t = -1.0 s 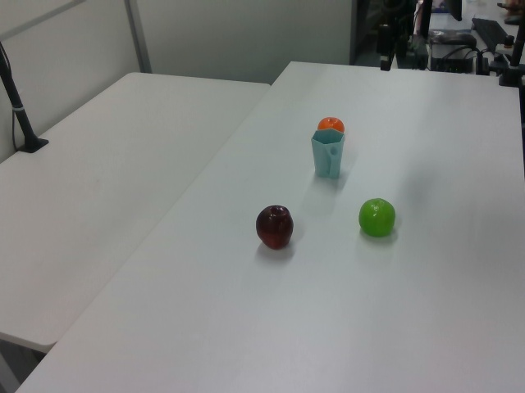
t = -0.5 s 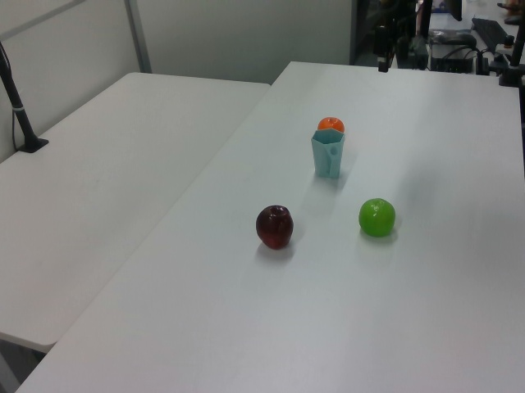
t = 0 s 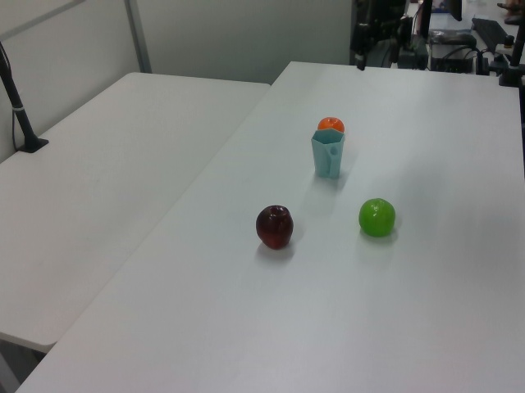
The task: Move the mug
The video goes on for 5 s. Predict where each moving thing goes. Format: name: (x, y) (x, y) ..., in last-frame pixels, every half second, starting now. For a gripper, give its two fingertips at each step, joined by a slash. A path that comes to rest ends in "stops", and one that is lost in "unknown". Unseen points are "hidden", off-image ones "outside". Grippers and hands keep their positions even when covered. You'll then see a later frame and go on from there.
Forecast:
teal mug: (327, 153) (327, 153) (327, 153) (327, 153) (326, 153) (325, 150) (324, 147) (334, 127) (361, 130) (382, 141) (398, 149)
gripper: (392, 63)/(363, 71) (360, 109)/(327, 112) (347, 145)/(314, 151) (345, 158)/(313, 166) (339, 161)/(319, 167) (334, 163)/(325, 165) (333, 159)/(324, 162) (347, 138)/(338, 141) (376, 139)/(369, 142) (402, 149)/(397, 154) (416, 152)/(413, 158)

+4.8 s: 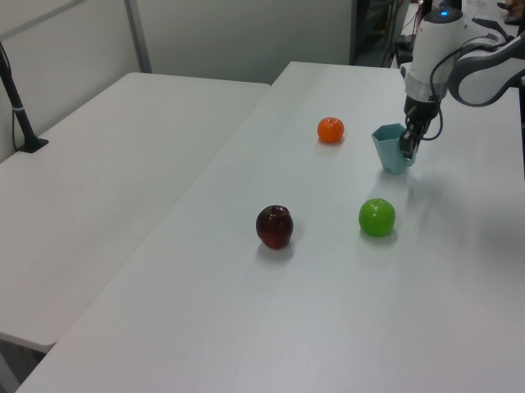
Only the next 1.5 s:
teal mug: (394, 148) (407, 151) stops
gripper: (413, 152)/(409, 158) (431, 152)/(423, 166) (436, 146)/(425, 168) (430, 104)/(415, 121)

